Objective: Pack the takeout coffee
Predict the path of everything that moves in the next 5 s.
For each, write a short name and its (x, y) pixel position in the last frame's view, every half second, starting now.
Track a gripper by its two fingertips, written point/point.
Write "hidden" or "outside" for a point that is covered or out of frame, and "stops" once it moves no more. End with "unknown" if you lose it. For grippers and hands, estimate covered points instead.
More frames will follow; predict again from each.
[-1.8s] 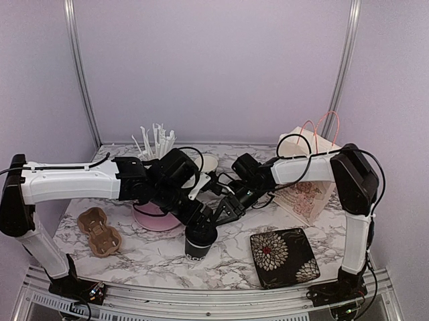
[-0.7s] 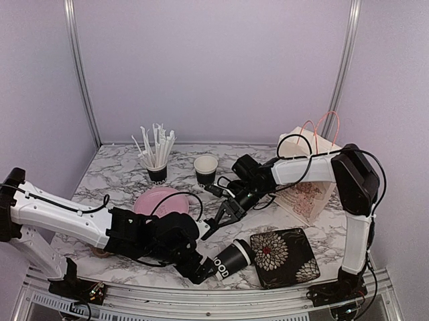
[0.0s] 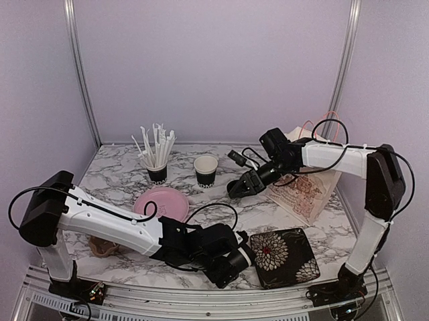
black coffee cup with lid: (236, 260) (232, 252) (228, 245) (223, 237) (225, 239) (224, 236) (221, 223) (221, 221) (221, 220) (217, 213) (213, 220)
robot's left gripper: (218, 258)/(236, 277) (215, 260)/(230, 277) (205, 243)/(220, 261) (206, 238)/(222, 254) (208, 241)/(223, 257) (208, 241)/(220, 255) (204, 227)/(218, 240) (205, 224)/(218, 237) (205, 224)/(219, 238) (195, 222)/(215, 242) (166, 208)/(189, 225)
robot's right gripper: (230, 195)/(233, 194) (236, 191)/(239, 188) (243, 194)/(246, 187) (245, 197)/(246, 190) (248, 205)/(249, 199) (248, 209)/(251, 202) (245, 213)/(247, 210) (238, 211)/(240, 212) (234, 213)/(236, 213) (232, 208)/(234, 203) (227, 216)/(224, 201)

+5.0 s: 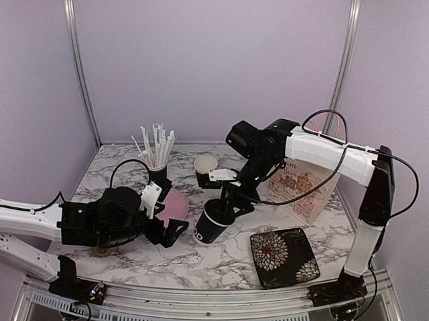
black coffee cup with lid: (213, 222) (220, 233) (217, 237) (213, 237) (212, 237) (213, 236) (213, 235) stops
robot's left gripper: (164, 208)/(188, 225) (145, 204)/(172, 213) (146, 206)/(173, 214) (172, 212)/(197, 219) (189, 216)/(208, 219) (197, 225)/(211, 226) (199, 226)/(211, 226) (202, 224)/(211, 223) stops
robot's right gripper: (227, 218)/(223, 202) (231, 232)/(224, 213) (228, 239)/(219, 217) (226, 233)/(217, 209) (244, 223)/(245, 219) (231, 229)/(231, 229) (228, 233)/(228, 235) (227, 232)/(227, 234) (226, 227)/(229, 232) (224, 219)/(226, 220) (225, 223)/(227, 225)

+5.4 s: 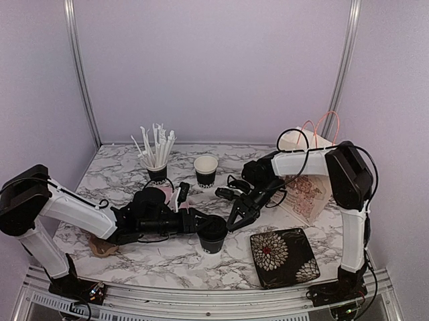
black coffee cup with lid: (212, 233) (212, 233) (211, 232) (204, 232) (202, 232) (201, 233) (201, 233) (202, 233) (202, 233) (202, 233) (207, 233)
robot's left gripper: (202, 224)/(210, 222) (202, 225)/(210, 223) (201, 224)/(209, 223) (193, 224)/(204, 221) (180, 223)/(198, 221) (167, 221)/(179, 217) (174, 235)/(184, 232) (176, 231)/(185, 228) (180, 229)/(188, 226) (181, 229)/(188, 226) (189, 231)/(193, 229)
robot's right gripper: (228, 229)/(230, 231) (226, 231)/(227, 232) (225, 232)/(226, 233) (218, 217)/(220, 216) (220, 214)/(221, 212) (212, 221)/(208, 204) (206, 231)/(201, 211) (205, 232)/(200, 213) (204, 232)/(199, 213) (205, 236)/(200, 217) (208, 238)/(205, 220)

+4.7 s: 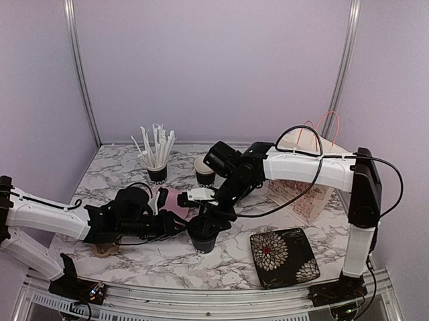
black coffee cup with lid: (203, 233) (209, 233) (206, 234) (208, 233) (210, 231) (214, 228) stops
robot's left gripper: (183, 230)/(189, 227) (193, 232)/(195, 230) (182, 233)/(192, 229) (167, 214)/(178, 212) (164, 220)/(181, 220) (190, 207)/(209, 211) (200, 204)/(218, 210) (204, 209)/(217, 214) (194, 219)/(206, 222) (195, 205)/(208, 203) (184, 221)/(193, 216)
robot's right gripper: (205, 236)/(201, 219) (211, 239)/(208, 221) (209, 241)/(203, 222) (211, 240)/(199, 222) (219, 234)/(206, 215) (226, 224)/(215, 205) (238, 234)/(236, 216) (234, 242)/(233, 234) (233, 203)/(235, 199) (236, 210)/(237, 209) (233, 205)/(235, 200)

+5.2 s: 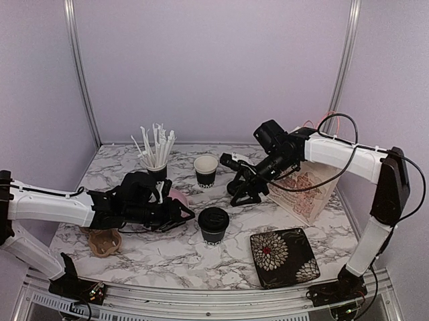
black coffee cup with lid: (214, 225) (214, 225) (214, 225) (215, 224) (215, 224) (215, 219) (221, 200) stops
open black paper cup with white interior: (206, 171) (206, 171) (206, 171) (206, 171) (206, 171) (206, 171) (206, 171) (206, 171) (206, 170) (205, 168) (197, 140)
robot's left gripper: (185, 221)/(194, 216) (189, 223)/(197, 218) (193, 225)/(200, 221) (198, 226)/(202, 224) (197, 223)/(204, 220) (182, 205)/(195, 202) (167, 189)/(182, 188) (186, 170)/(201, 168) (187, 170)/(199, 168) (195, 165)/(195, 165) (182, 130)/(182, 130)
robot's right gripper: (232, 205)/(231, 191) (222, 221)/(218, 201) (220, 226)/(216, 208) (220, 227)/(217, 210) (221, 226)/(218, 209) (219, 220)/(217, 204) (226, 199)/(229, 185) (227, 196)/(231, 180) (227, 189)/(232, 173) (232, 192)/(236, 174) (232, 204)/(236, 181)

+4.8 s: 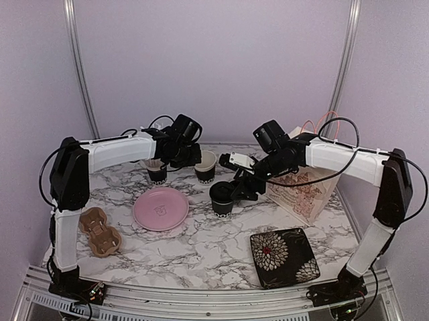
black coffee cup with lid: (223, 199) (222, 197) (218, 190) (215, 183) (216, 180) stops
open black paper cup with white interior: (204, 167) (187, 128) (165, 140) (156, 163) (165, 192) (182, 215) (194, 227) (196, 228) stops
black plastic lid: (238, 188) (238, 188) (238, 188) (238, 188) (238, 188) (238, 188) (238, 188) (237, 189) (237, 190) (232, 184) (220, 166)
robot's left gripper: (192, 160)/(193, 160) (170, 119)/(170, 119) (146, 130)/(146, 130) (139, 154)/(140, 153) (147, 176)/(148, 176) (173, 204)/(174, 204) (190, 212)/(190, 212) (191, 218)/(192, 218) (190, 219)/(191, 220) (184, 213)/(194, 217) (179, 179)/(196, 188)
robot's right gripper: (233, 198)/(236, 179) (230, 206)/(234, 184) (218, 203)/(224, 184) (207, 186)/(215, 168) (211, 182)/(219, 164) (232, 192)/(237, 174) (241, 197)/(242, 185) (242, 200)/(243, 189) (242, 199)/(241, 194) (242, 201)/(242, 198) (227, 187)/(227, 184)

